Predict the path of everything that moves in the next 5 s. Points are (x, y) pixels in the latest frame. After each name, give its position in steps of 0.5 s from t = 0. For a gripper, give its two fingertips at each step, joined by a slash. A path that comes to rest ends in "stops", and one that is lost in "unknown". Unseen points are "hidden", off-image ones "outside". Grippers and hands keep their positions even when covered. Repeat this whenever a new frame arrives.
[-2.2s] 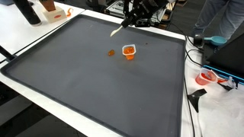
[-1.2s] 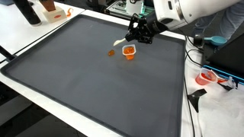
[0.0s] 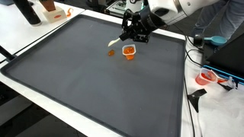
cream plastic spoon: (114, 42) (110, 36) (112, 32) (114, 29) (116, 28) (117, 28) (117, 29) (121, 38) (126, 43) (130, 46) (134, 49)
gripper: (120, 36)/(122, 38) (114, 28)/(116, 30) (113, 21)/(115, 23) (115, 17)/(118, 18) (116, 16)/(119, 17) (116, 17)/(119, 18) (116, 17)/(119, 18) (117, 27)/(120, 28) (119, 34)/(121, 33) (122, 37)/(124, 36) (127, 42)/(129, 41)

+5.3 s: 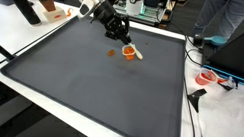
cream plastic spoon: (136, 51) (137, 52) (137, 51) (136, 50) (136, 48) (133, 40) (127, 31) (122, 27) (121, 26) stops
gripper: (128, 44)/(130, 42) (129, 45)/(131, 44) (129, 45)/(131, 43) (129, 44)/(130, 43) (128, 42)/(130, 41) (125, 32)/(127, 31) (119, 20)/(121, 19) (115, 15)/(118, 15) stops

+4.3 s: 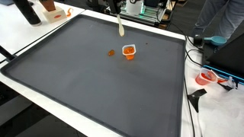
cream plastic spoon: (120, 25) (120, 25) (122, 27) (125, 33) (125, 38) (124, 43) (125, 44) (127, 46) (128, 47) (126, 48) (125, 48)
gripper: (115, 13)/(118, 13) (115, 13)/(117, 13) (116, 15)/(119, 15) (119, 23)/(122, 23) (120, 28)/(122, 29) (118, 33)/(120, 33) (118, 36)/(120, 36) (120, 37)/(122, 37) (122, 39)/(124, 39) (120, 41)/(121, 41) (118, 42)/(120, 41)

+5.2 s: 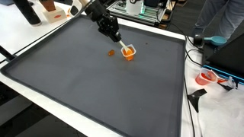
gripper: (118, 41)/(120, 41) (118, 40)/(119, 39) (117, 42)/(118, 41) (116, 43)/(117, 42) (116, 44)/(118, 43) (116, 42)/(118, 41) (117, 39)/(118, 37) (116, 38)/(117, 37) (114, 41)/(115, 39) (116, 43)/(117, 42) (117, 43)/(118, 42)

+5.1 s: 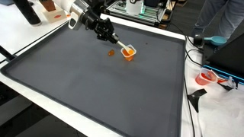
cream plastic spoon: (125, 48) (124, 45) (123, 42) (121, 36) (115, 25) (108, 17) (97, 30) (93, 36) (93, 38) (94, 38) (97, 35)
piece of orange jelly: (131, 52) (131, 49) (130, 46) (128, 41) (123, 31) (117, 25) (104, 40) (99, 45) (101, 57) stops
gripper: (117, 42)/(118, 41) (117, 40)/(118, 38) (117, 38)/(117, 36) (111, 32)/(112, 29) (104, 18)/(105, 15) (98, 11)/(99, 8) (89, 20)/(90, 19) (86, 27)/(87, 26) (86, 28)/(87, 29) (87, 28)/(89, 29) (91, 25)/(92, 25)

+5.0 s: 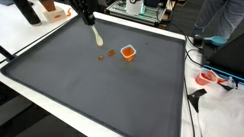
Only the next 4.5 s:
cream plastic spoon: (97, 35) (101, 30) (103, 28) (104, 26) (106, 24) (105, 29) (103, 34) (102, 38) (101, 41) (100, 44)
gripper: (91, 25)/(92, 25) (95, 18)/(97, 19) (97, 17)/(99, 17) (97, 15)/(100, 17) (106, 14)/(108, 16) (109, 23)/(110, 25) (108, 29)/(109, 31) (106, 35)/(108, 37) (105, 38)/(107, 40) (104, 41)/(105, 43)

